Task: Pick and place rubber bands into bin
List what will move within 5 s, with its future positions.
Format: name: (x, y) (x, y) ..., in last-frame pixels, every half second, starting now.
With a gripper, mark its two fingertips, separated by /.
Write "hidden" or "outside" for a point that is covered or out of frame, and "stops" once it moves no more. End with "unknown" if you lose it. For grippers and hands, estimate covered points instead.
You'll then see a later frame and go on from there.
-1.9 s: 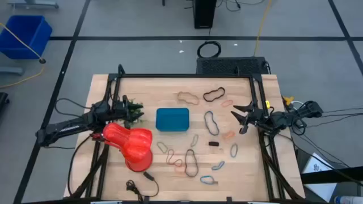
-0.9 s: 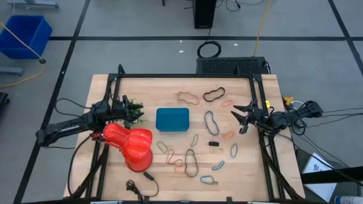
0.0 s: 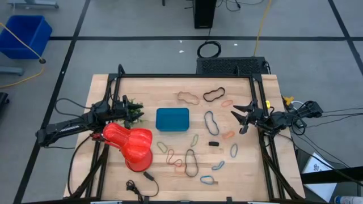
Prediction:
robot's left gripper: (144, 107)/(144, 114) (144, 107)/(144, 114) (144, 107)/(144, 114) (144, 107)/(144, 114) (144, 107)/(144, 114) (144, 107)/(144, 114) (144, 107)/(144, 113) (151, 101)/(152, 108) (157, 89)/(160, 95) (160, 91)/(163, 96) (165, 92)/(167, 98)

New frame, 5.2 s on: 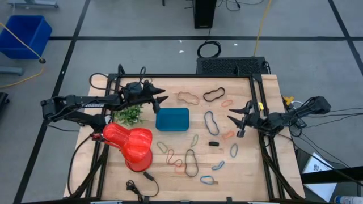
small light green rubber band: (195, 141) (195, 141) (195, 141) (195, 141) (195, 141) (193, 139) (193, 130) (186, 124) (177, 122) stops
robot's right gripper: (227, 116)/(229, 111) (209, 123)/(210, 117) (197, 133)/(197, 127) (196, 135)/(196, 130) (196, 138)/(195, 133) (195, 135)/(195, 135) (193, 126)/(193, 126) (189, 118)/(189, 118) (177, 116)/(177, 116) (177, 120)/(177, 120) (177, 120)/(177, 120)

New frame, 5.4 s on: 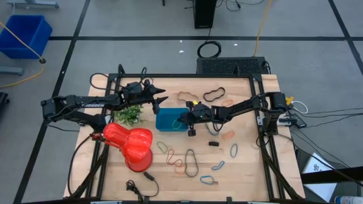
large blue rubber band: (212, 123) (212, 123) (212, 123) (212, 123) (212, 123) (211, 123) (209, 122) (207, 123) (201, 118) (195, 110) (183, 115)
robot's right gripper: (177, 120)/(177, 120) (177, 122)/(177, 118) (194, 121)/(194, 116) (201, 124)/(201, 120) (205, 123)/(206, 119) (205, 125)/(207, 121) (203, 127)/(205, 123) (206, 125)/(206, 124) (199, 118)/(199, 118) (194, 107)/(194, 107) (181, 113)/(181, 113)

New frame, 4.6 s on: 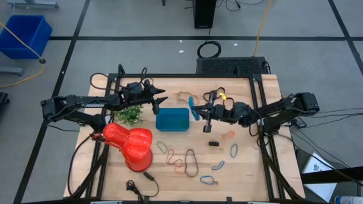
large blue rubber band: (193, 108) (181, 117) (176, 117) (177, 118) stops
robot's right gripper: (191, 107)/(191, 107) (179, 114)/(179, 114) (176, 116)/(176, 116) (176, 117)/(176, 117) (178, 119)/(178, 118) (178, 119)/(178, 119) (178, 119)/(178, 118) (178, 120)/(178, 117) (178, 120)/(178, 116) (194, 125)/(194, 121) (210, 139)/(209, 135)

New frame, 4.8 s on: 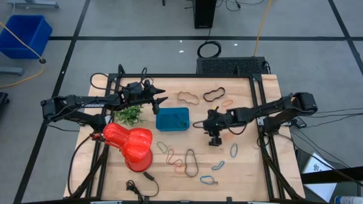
small thick black rubber band: (214, 144) (214, 144) (214, 145) (213, 148) (213, 147) (195, 126) (185, 118) (180, 119) (177, 121) stops
robot's right gripper: (205, 133)/(204, 129) (212, 141)/(211, 137) (214, 146)/(214, 142) (215, 148)/(215, 145) (213, 145)/(213, 145) (192, 122)/(192, 122) (184, 116)/(184, 116) (177, 119)/(177, 119) stops

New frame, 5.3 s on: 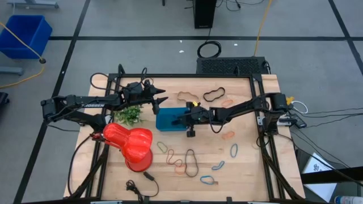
robot's left gripper: (166, 91)/(168, 98) (166, 91)/(168, 97) (166, 91)/(168, 97) (172, 106)/(170, 113) (171, 110)/(169, 117) (172, 124)/(170, 131) (174, 137)/(171, 144) (170, 142)/(167, 146) (170, 140)/(169, 142) (170, 141)/(168, 144) (172, 138)/(171, 141)
robot's right gripper: (178, 122)/(178, 118) (196, 120)/(196, 116) (208, 116)/(209, 111) stops

